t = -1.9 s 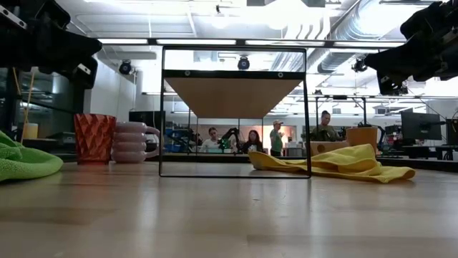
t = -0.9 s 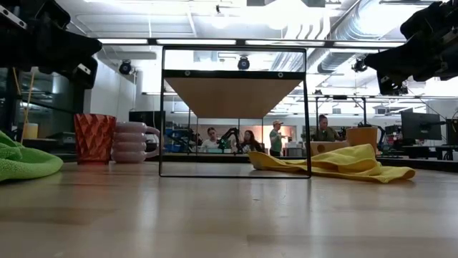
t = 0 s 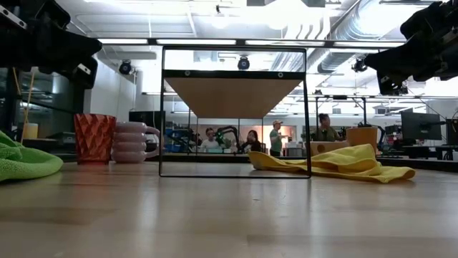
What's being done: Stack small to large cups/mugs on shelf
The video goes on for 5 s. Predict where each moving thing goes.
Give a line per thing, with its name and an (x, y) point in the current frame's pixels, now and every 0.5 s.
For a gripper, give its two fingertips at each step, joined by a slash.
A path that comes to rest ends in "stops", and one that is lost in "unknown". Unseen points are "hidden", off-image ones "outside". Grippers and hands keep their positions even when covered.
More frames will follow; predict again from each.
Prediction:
robot's left gripper: (102, 34)/(102, 34) (102, 34)/(102, 34) (102, 34)/(102, 34) (102, 34)/(102, 34) (102, 34)/(102, 34) outside outside outside outside outside outside
robot's right gripper: (364, 62)/(364, 62) (364, 38)/(364, 38) outside outside/(333, 12) (316, 10)/(324, 24) (316, 7)/(323, 23) (316, 5)/(322, 21) (315, 1)/(320, 18) outside/(325, 15) outside outside

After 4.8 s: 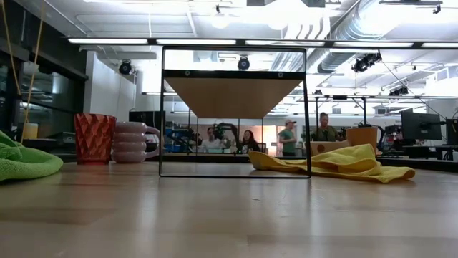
robot's right gripper: outside outside outside outside outside (425, 42)/(425, 42) (355, 35)/(355, 35) outside outside stops

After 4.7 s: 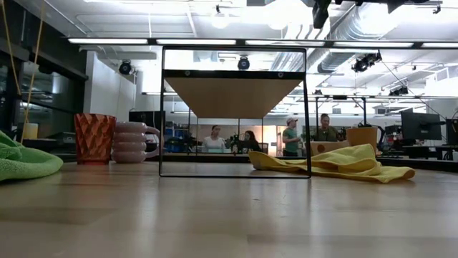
blue translucent cup: hidden hidden (263, 50) (263, 60) (261, 70) (260, 72) (260, 72) (260, 72) (260, 72) (256, 73) (251, 74)
robot's right gripper: outside outside (279, 30)/(279, 30) (282, 67)/(282, 67) (276, 66)/(276, 66) (276, 66)/(276, 66) (275, 66)/(275, 66) (275, 66)/(275, 66) (272, 64)/(275, 66) (264, 62)/(268, 64) (261, 60)/(264, 62)

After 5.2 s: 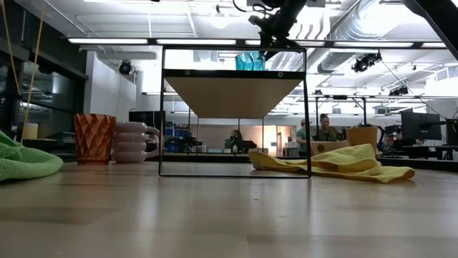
robot's right gripper: (260, 59)/(263, 61) (256, 57)/(260, 59) (277, 41)/(279, 42) (324, 6)/(325, 11) outside outside outside outside outside outside outside

